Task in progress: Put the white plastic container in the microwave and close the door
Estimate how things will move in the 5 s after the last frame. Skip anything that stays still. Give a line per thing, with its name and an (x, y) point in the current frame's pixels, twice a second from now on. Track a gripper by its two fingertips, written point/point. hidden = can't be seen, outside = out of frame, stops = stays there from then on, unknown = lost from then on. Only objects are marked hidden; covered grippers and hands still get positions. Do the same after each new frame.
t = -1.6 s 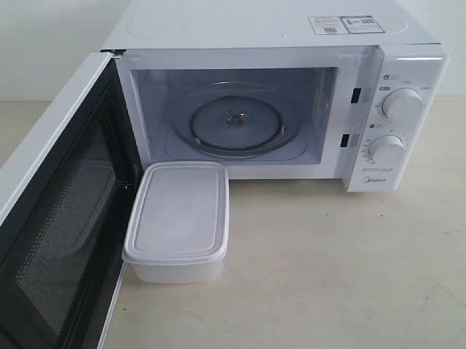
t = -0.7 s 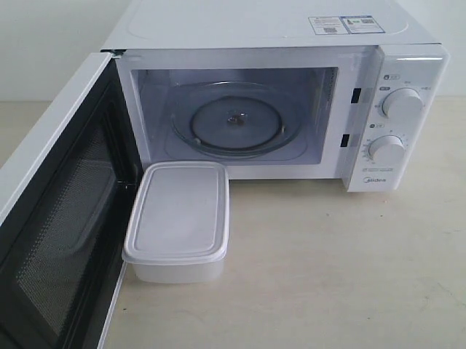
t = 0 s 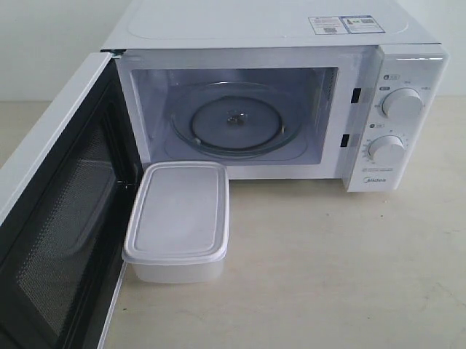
robot's right gripper: outside (436, 132)/(436, 132) (369, 196)/(369, 196) (304, 205)/(304, 205) (265, 204)/(265, 204) (251, 218)/(253, 220) (215, 231)/(237, 243) (216, 230)/(236, 244) (208, 232)/(228, 245) (205, 220)/(225, 235) (217, 233)/(221, 235)

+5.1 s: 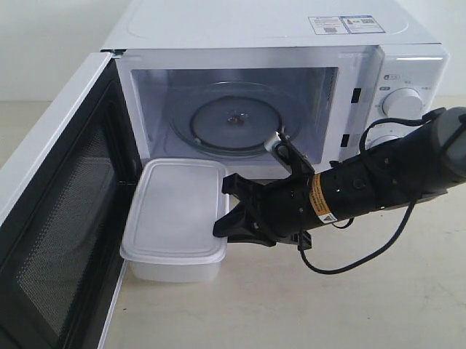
white plastic container: (176, 218) (181, 220) (186, 221) (191, 222) (175, 238) (173, 233) (173, 233) (173, 233) (173, 233) (185, 224) (200, 212)
robot's right gripper: (217, 232)/(221, 235) (224, 224)/(227, 225) (238, 212)/(241, 213) (235, 219)/(237, 220) (219, 249)/(222, 250) (208, 240)/(224, 248) (205, 225)/(229, 239) (209, 220)/(226, 230) (210, 232)/(228, 242) (216, 231)/(220, 233) (244, 211)/(248, 212)

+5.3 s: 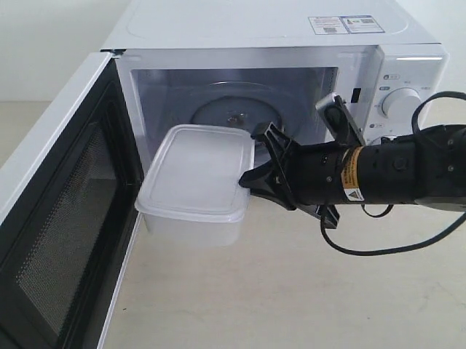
white plastic container: (197, 184) (197, 186) (201, 182) (215, 169) (228, 155) (242, 141) (238, 127) (232, 121) (224, 126) (226, 133) (226, 129)
robot's right gripper: (244, 182)/(246, 183) (246, 185)/(247, 187) (250, 167)/(251, 169) (246, 165)/(247, 166) (266, 142)/(268, 144) (288, 140)/(289, 142) (274, 128)/(275, 131) (270, 114)/(271, 116) (264, 121)/(266, 123) (254, 107)/(274, 139) (258, 95)/(277, 126)

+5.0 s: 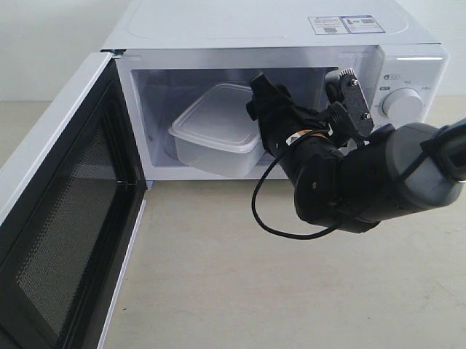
white plastic container: (226, 129) (226, 129) (226, 129) (223, 128) (215, 123) (207, 117) stops
robot's right gripper: (258, 95)/(277, 126) (282, 97)/(301, 131) (278, 162)/(282, 164) (262, 161)/(262, 161) (223, 136)/(223, 136) (217, 134)/(217, 134) (197, 157)/(197, 157) (260, 187)/(260, 187) (299, 199)/(299, 199) (299, 190)/(299, 190) (299, 183)/(299, 183)

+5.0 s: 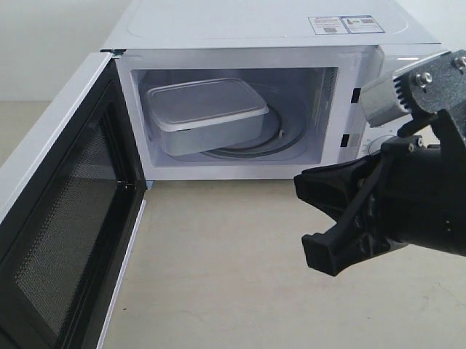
microwave door: (64, 218) (64, 218) (64, 218) (139, 210) (209, 192) (221, 179) (232, 161) (238, 141) (238, 129) (237, 122) (237, 122)
robot's left gripper: outside outside outside (112, 132)/(113, 130) outside outside stops
robot's right gripper: (299, 183)/(299, 183) (299, 184)/(299, 184) (435, 122)/(435, 122) outside (390, 131)/(390, 131) (298, 175)/(298, 175) (317, 129)/(317, 129) (338, 111)/(338, 111) (327, 91)/(327, 91) (323, 88)/(323, 88) (370, 145)/(370, 145)

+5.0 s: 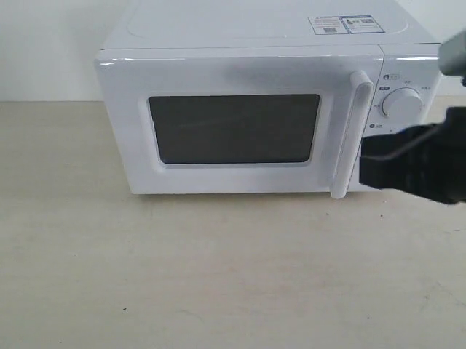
robot's right gripper: (370, 145)/(370, 145) (412, 134)/(412, 134) (427, 125)/(427, 125) outside outside outside outside outside outside stops

